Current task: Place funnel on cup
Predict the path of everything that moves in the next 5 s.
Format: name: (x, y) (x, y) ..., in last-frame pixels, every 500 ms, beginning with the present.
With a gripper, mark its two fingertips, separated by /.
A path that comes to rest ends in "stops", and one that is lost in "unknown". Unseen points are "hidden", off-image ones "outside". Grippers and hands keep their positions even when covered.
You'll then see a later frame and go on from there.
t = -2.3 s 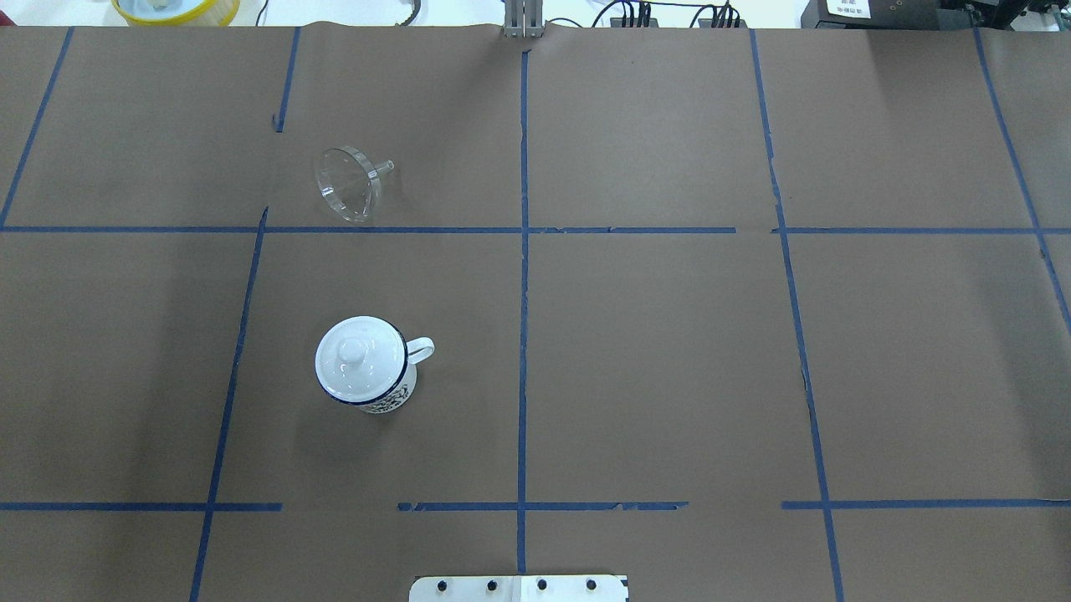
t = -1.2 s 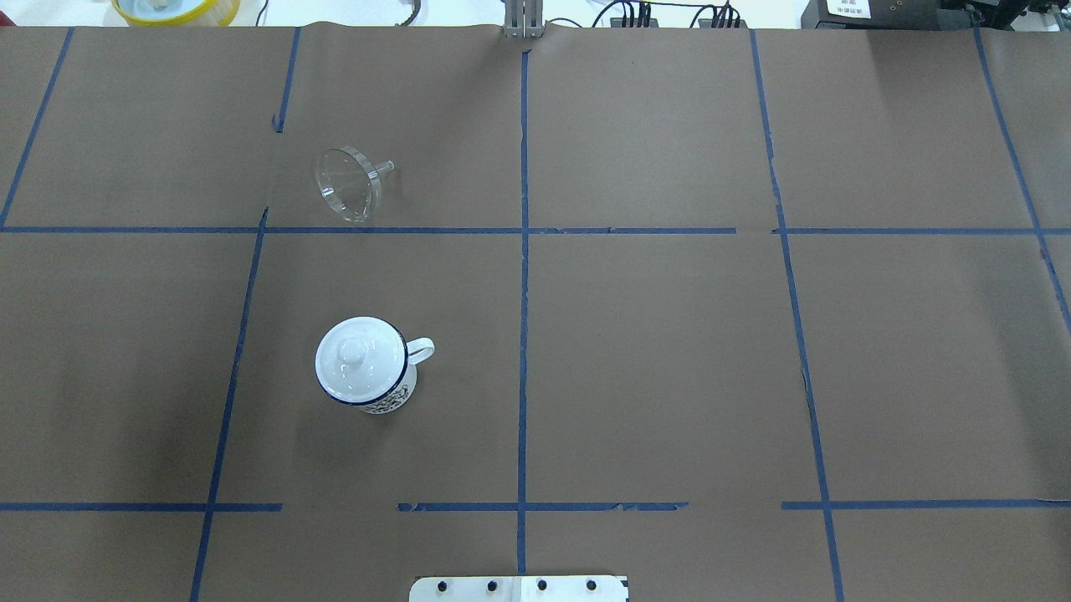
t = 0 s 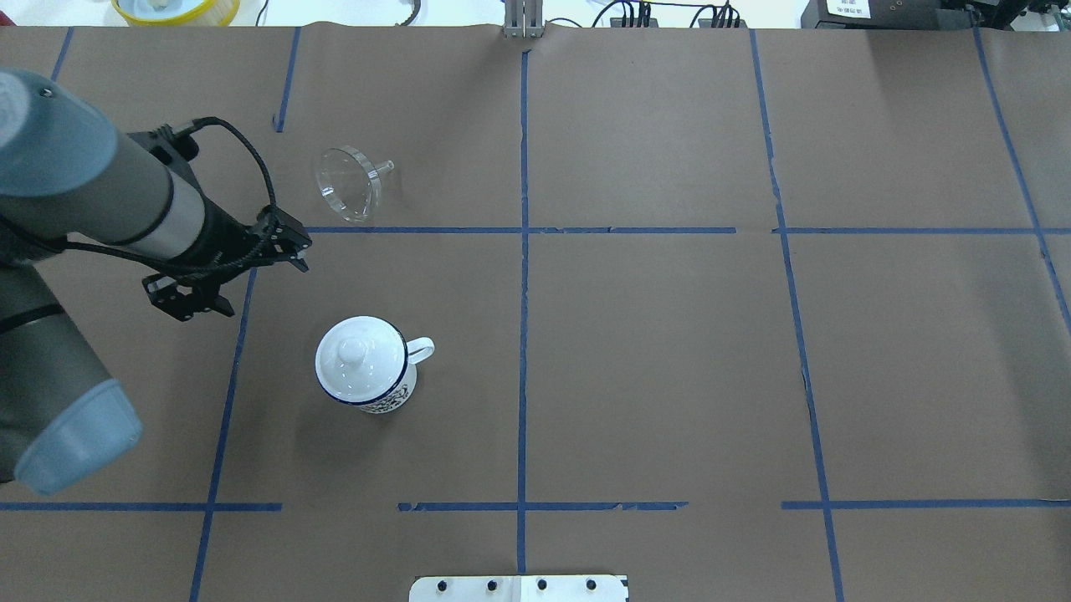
white round lid: (360, 360) (360, 360) (360, 360) (360, 360) (360, 360) (343, 338) (249, 287) (101, 295) (26, 313) (81, 326) (167, 344)
robot's left gripper: (231, 305)/(299, 266) (307, 347)/(372, 309) (315, 357)/(376, 320) (324, 364)/(379, 331) (330, 365)/(378, 337) (331, 351)/(357, 336) (226, 283)/(257, 270) (65, 290)/(96, 284) outside/(12, 311) (30, 312)/(56, 303) (141, 343)/(166, 332)

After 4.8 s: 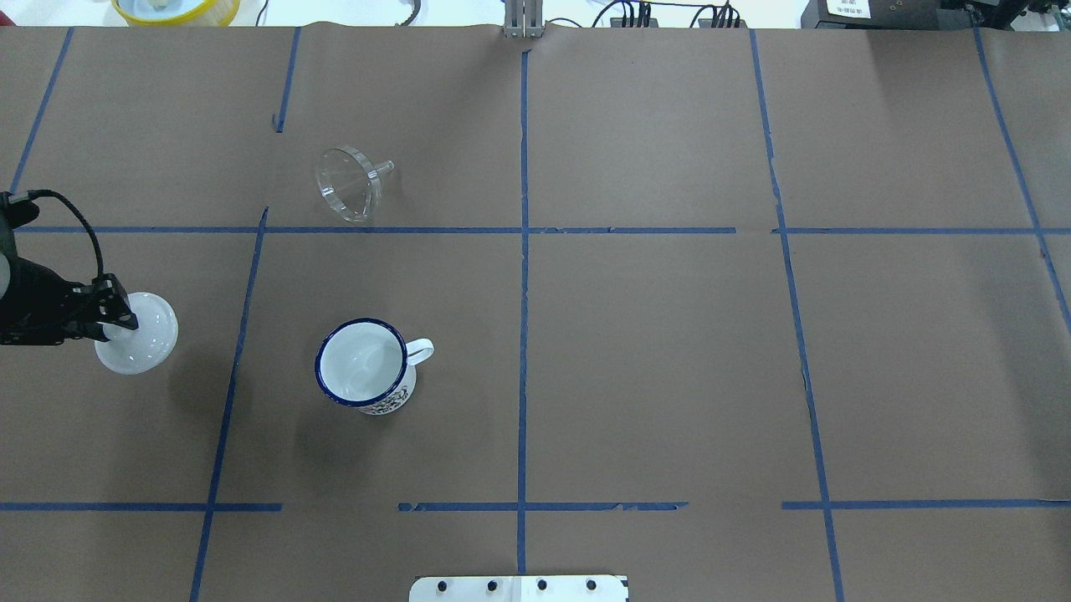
white round lid: (136, 333) (203, 368) (235, 388) stops
robot's left gripper: (110, 333)/(134, 323) (189, 370)/(214, 359) (212, 389)/(241, 376) (183, 376)/(245, 348) (173, 279)/(235, 248) (230, 215)/(277, 169) (270, 165)/(290, 105) (299, 157)/(310, 96) (323, 173)/(335, 115) (339, 169)/(351, 117) (346, 162)/(354, 130)

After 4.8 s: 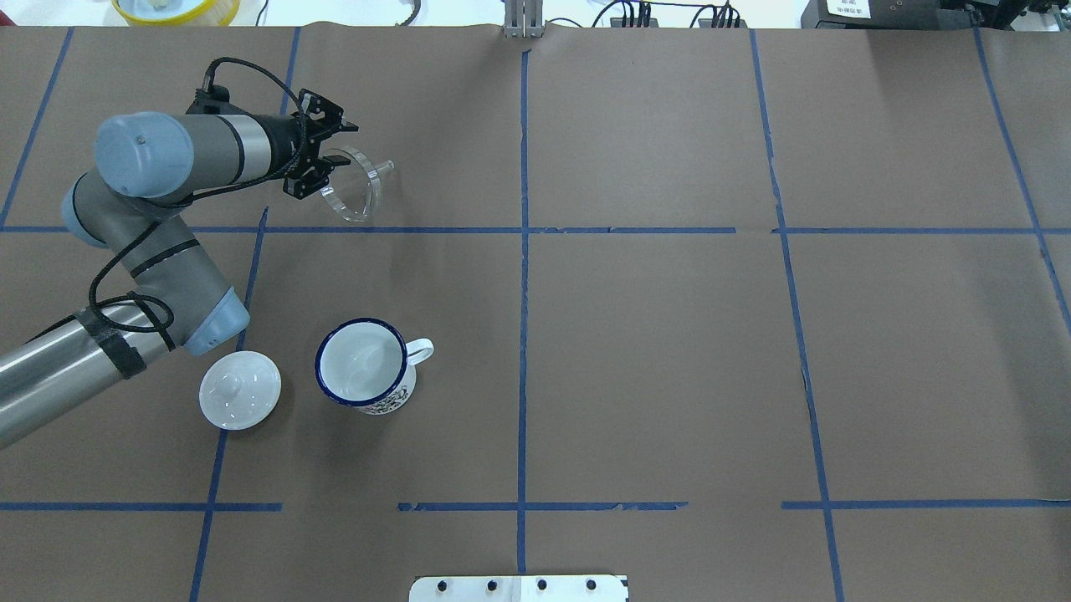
clear funnel: (351, 182) (351, 180) (347, 164) (343, 147) (330, 170) (326, 274) (335, 334) (351, 349) (354, 355) stops
robot's left gripper: (345, 163)/(354, 125) (348, 162)/(354, 136) (352, 145)/(353, 141) (347, 89)/(348, 85) (344, 116)/(345, 112) (348, 241)/(350, 237) (356, 302)/(359, 299) (365, 310)/(367, 307) (372, 321)/(374, 318) (374, 319)/(376, 317) (373, 328)/(382, 318)

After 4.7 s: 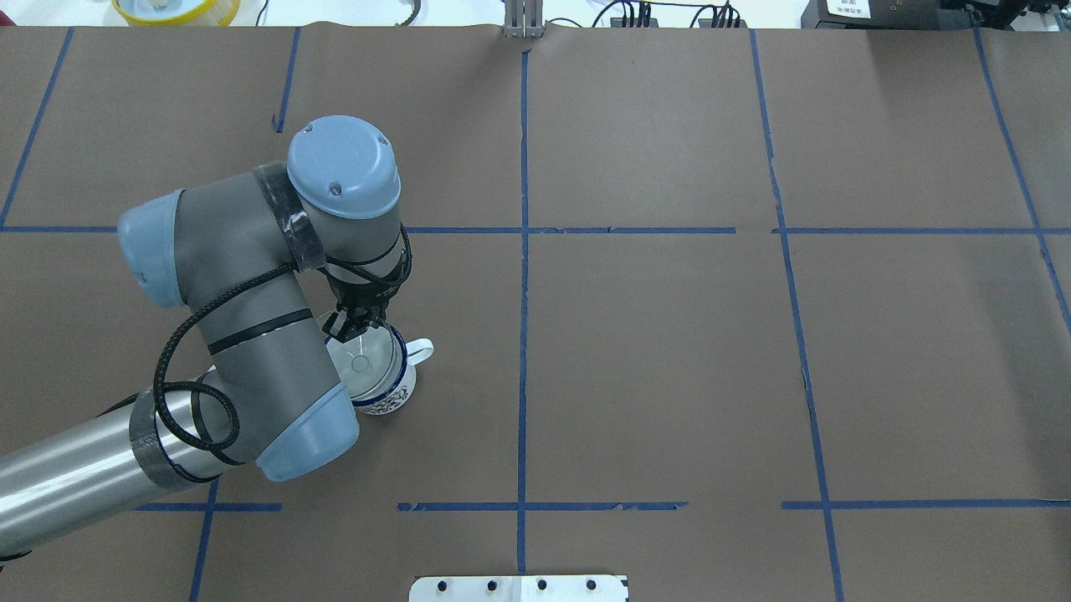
robot's left gripper: (374, 322)/(376, 319) (367, 336)/(389, 309) (307, 297)/(367, 253) (141, 197)/(217, 176) outside outside outside outside outside outside outside

